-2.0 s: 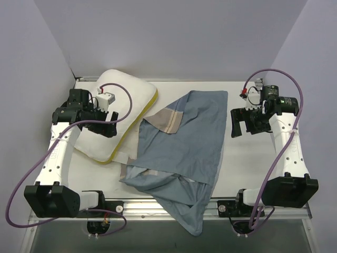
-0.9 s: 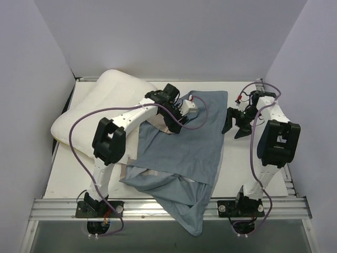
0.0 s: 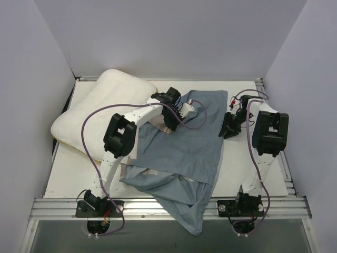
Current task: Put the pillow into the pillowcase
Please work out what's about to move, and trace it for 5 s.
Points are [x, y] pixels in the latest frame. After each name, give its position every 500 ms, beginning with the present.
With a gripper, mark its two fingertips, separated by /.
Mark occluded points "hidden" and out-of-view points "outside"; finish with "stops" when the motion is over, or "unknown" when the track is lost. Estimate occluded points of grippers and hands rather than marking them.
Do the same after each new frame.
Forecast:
blue-gray pillowcase: [182, 154] [183, 154] [183, 152] [184, 150] [213, 143] [221, 144] [222, 142] [222, 142] [218, 139] stops
robot's left gripper: [175, 130]/[175, 130] [162, 90]/[162, 90] [145, 80]/[157, 90] [124, 80]/[141, 88] [119, 111]/[133, 120] [141, 118]/[149, 126] [163, 112]/[168, 117] [166, 118]/[166, 118] [142, 118]/[142, 118] [129, 111]/[140, 114] [114, 95]/[129, 101]
robot's right gripper: [219, 137]/[222, 138] [223, 141]/[223, 141] [215, 127]/[228, 124] [188, 124]/[195, 114] [231, 114]/[241, 108] [215, 119]/[225, 112] [196, 119]/[205, 112] [201, 120]/[201, 119] [220, 112]/[220, 112] [219, 106]/[224, 105] [217, 115]/[232, 110]

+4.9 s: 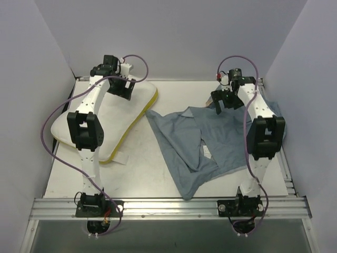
white pillow with yellow edge: [104, 116] [100, 116] [105, 126] [119, 148] [115, 151] [114, 149] [105, 148] [101, 148] [96, 149] stops
blue-gray pillowcase: [217, 137] [217, 136] [218, 136] [219, 137] [219, 139] [219, 139] [219, 139] [219, 138] [213, 136] stops
robot's left gripper: [115, 94]/[130, 99] [121, 105]/[121, 105] [109, 104]/[109, 104] [124, 140]/[129, 152] [149, 138]/[146, 154] [150, 153]/[150, 155] [139, 145]/[139, 145] [132, 143]/[132, 143] [124, 136]/[124, 136] stops
robot's right gripper: [217, 114]/[233, 109] [213, 136]/[227, 133] [211, 135]/[224, 132] [209, 135]/[223, 133] [211, 139]/[225, 136] [215, 138]/[229, 136] [208, 133]/[214, 131] [201, 141]/[206, 139] [182, 138]/[188, 136] [188, 140]/[193, 138] [195, 141]/[199, 139]

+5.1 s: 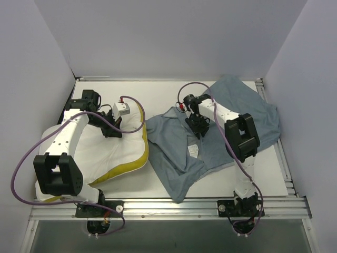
white pillow with yellow edge: [94, 150] [95, 149] [133, 152] [144, 157] [149, 148] [150, 139] [151, 140] [149, 140] [149, 140] [150, 140] [153, 137]
blue-gray pillowcase: [211, 135] [212, 135] [213, 134] [214, 133] [215, 130] [215, 128] [216, 130] [216, 131] [216, 131] [216, 130] [217, 128]
robot's left gripper: [122, 136]/[122, 136] [124, 134]/[124, 134] [163, 144]/[163, 144] [175, 155]/[175, 155] [187, 141]/[187, 141] [182, 120]/[182, 120] [178, 122]/[184, 133] [139, 99]/[148, 110] [153, 113]/[157, 127] [160, 151]/[160, 166] [168, 147]/[168, 147]
robot's right gripper: [199, 139]/[201, 138] [206, 133]/[206, 133] [208, 129]/[208, 129] [209, 132]/[209, 132] [205, 142]/[205, 142] [206, 140]/[206, 140] [201, 137]/[201, 137] [196, 146]/[196, 146] [195, 140]/[195, 140] [202, 144]/[210, 145] [205, 156]/[213, 155]

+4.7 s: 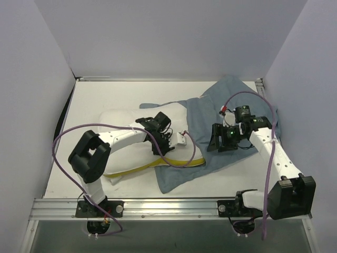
white pillow with yellow edge: [151, 139] [155, 135] [159, 132] [163, 136] [159, 142] [156, 148] [156, 150] [158, 152] [160, 154] [158, 155] [151, 153]
blue-gray pillowcase: [216, 130] [217, 126] [220, 123] [224, 132] [226, 141] [228, 150] [230, 154] [231, 156] [233, 155] [232, 151] [225, 145]
robot's left gripper: [164, 153]/[164, 156] [169, 147]/[169, 147] [179, 134]/[179, 134] [182, 149]/[182, 149] [162, 123]/[167, 134] [151, 117]/[157, 126] [155, 130]/[155, 130] [160, 134]/[160, 134] [162, 133]/[162, 133] [163, 135]/[163, 135] [139, 128]/[139, 128]
robot's right gripper: [207, 150]/[216, 151] [208, 153]/[214, 152] [198, 148]/[198, 148] [197, 150]/[202, 149] [190, 141]/[197, 139] [187, 149]/[195, 147] [192, 99]/[202, 97] [178, 124]/[186, 118] [174, 120]/[174, 120] [152, 113]/[152, 113] [179, 94]/[187, 93]

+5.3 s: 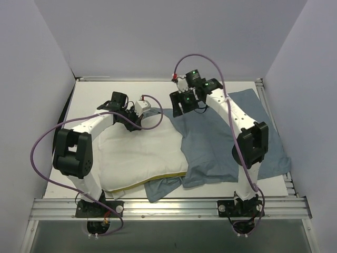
white pillow with yellow edge: [147, 150] [148, 150] [145, 148] [140, 142] [142, 141] [148, 134] [149, 134] [153, 126] [152, 126] [148, 132] [147, 133]
blue-gray pillowcase: [220, 143] [221, 143] [205, 138] [188, 115] [186, 112] [188, 109] [188, 108] [196, 107] [189, 106] [191, 111] [194, 112]
robot's left gripper: [142, 128]/[142, 128] [144, 128]/[144, 128] [140, 122]/[140, 122] [120, 118]/[128, 114] [149, 147]/[155, 164] [150, 155]/[151, 156] [157, 146]/[157, 146] [172, 120]/[172, 120] [168, 139]/[168, 139] [147, 127]/[154, 133] [124, 139]/[134, 139]
robot's right gripper: [175, 115]/[182, 112] [171, 126]/[171, 126] [157, 135]/[158, 134] [180, 127]/[189, 123] [195, 150]/[206, 156] [182, 155]/[192, 160] [177, 152]/[177, 152] [174, 162]/[174, 162] [190, 159]/[192, 156] [178, 122]/[186, 117] [173, 125]/[175, 122]

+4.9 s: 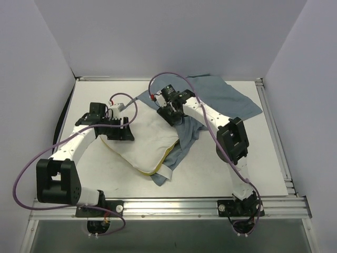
white pillow with yellow edge: [147, 133] [146, 134] [159, 146] [162, 149] [162, 149] [163, 151] [170, 150] [174, 146] [179, 145] [172, 153] [171, 155]
blue-gray pillowcase: [194, 112] [194, 112] [210, 161] [212, 166] [212, 166] [214, 162] [220, 142] [218, 130] [219, 129] [214, 133] [213, 133]
robot's left gripper: [124, 139]/[134, 139] [130, 137]/[134, 137] [135, 130]/[139, 130] [140, 105]/[148, 113] [156, 117]/[160, 125] [159, 127]/[159, 127] [169, 128]/[169, 128] [153, 131]/[153, 131] [172, 125]/[172, 125] [145, 127]/[149, 138] [152, 146]/[158, 162]
robot's right gripper: [171, 124]/[174, 120] [164, 127]/[164, 127] [163, 143]/[163, 143] [171, 126]/[177, 123] [179, 116]/[190, 114] [174, 122]/[174, 122] [153, 107]/[153, 107] [157, 105]/[157, 105] [140, 107]/[140, 107] [152, 93]/[160, 95] [202, 145]/[211, 143]

